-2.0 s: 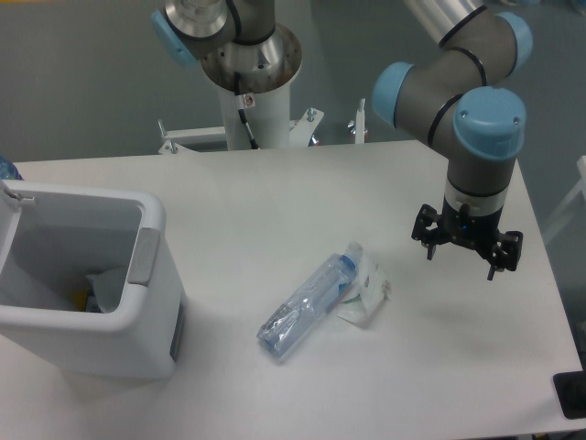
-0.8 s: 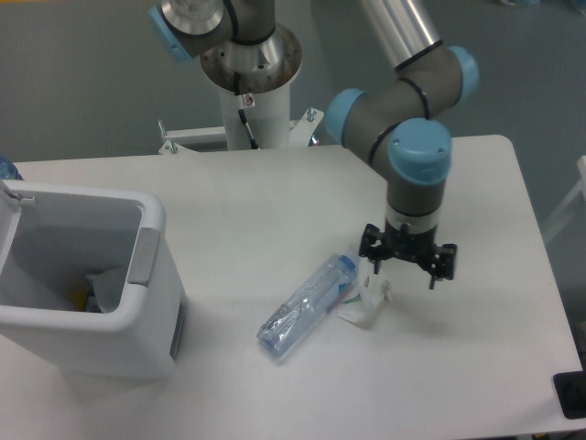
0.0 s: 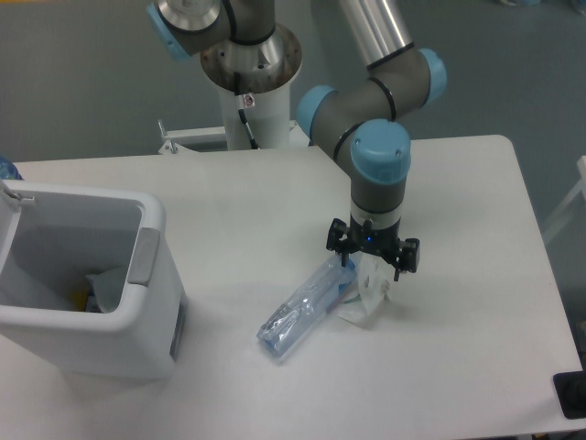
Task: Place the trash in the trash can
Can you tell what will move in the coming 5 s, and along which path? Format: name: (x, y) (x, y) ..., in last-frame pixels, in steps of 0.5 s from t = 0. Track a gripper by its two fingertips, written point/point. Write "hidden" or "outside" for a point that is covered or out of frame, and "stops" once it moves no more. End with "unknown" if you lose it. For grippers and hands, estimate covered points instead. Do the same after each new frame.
crumpled white wrapper: (364, 291) (365, 293) (381, 302) (345, 328) (179, 288) (70, 263) (96, 287) (101, 291) stops
black two-finger gripper: (343, 268)/(396, 280) (358, 279)/(384, 287) (386, 285)/(392, 287) (357, 307)/(363, 309) (196, 260)/(203, 261) (54, 223)/(71, 231) (49, 217)/(123, 248) (224, 300)/(307, 320) (255, 327)/(327, 347) (265, 345)/(325, 367) (265, 351)/(314, 370)

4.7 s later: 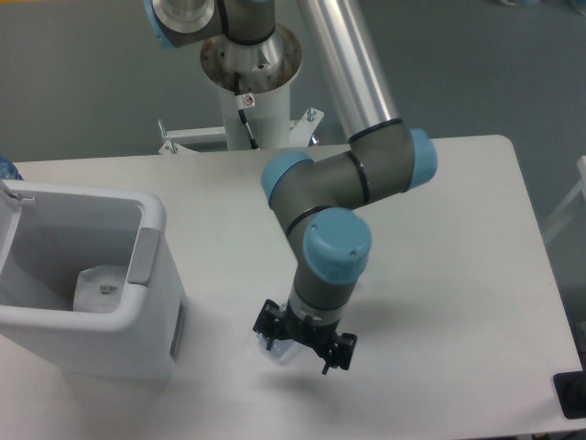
clear plastic bottle: (308, 306) (308, 306) (308, 306) (312, 311) (325, 328) (336, 347) (321, 337) (212, 295) (89, 259) (49, 258) (50, 284)
black two-finger gripper: (268, 351)/(324, 374) (263, 351)/(309, 368) (257, 351)/(293, 361) (260, 354)/(288, 363) (276, 367)/(309, 380) (295, 380)/(339, 396) (283, 354)/(334, 378) (157, 287)/(214, 329) (21, 234)/(68, 282) (0, 239)/(1, 262) (5, 243)/(24, 285)

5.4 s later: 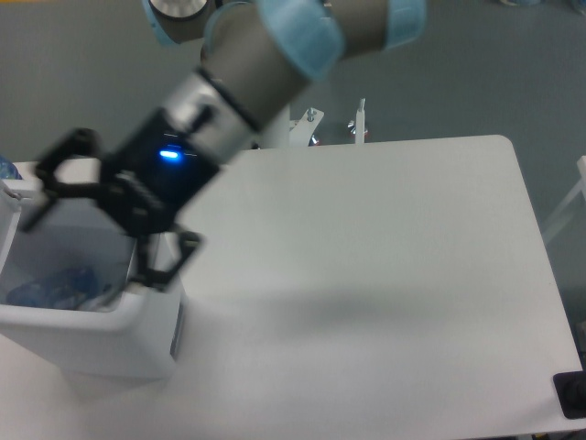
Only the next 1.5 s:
clear plastic bottle: (53, 291) (71, 296) stops
black two-finger gripper: (24, 229)/(106, 302) (267, 286)/(344, 325) (386, 299)/(455, 319) (415, 291)/(481, 308)

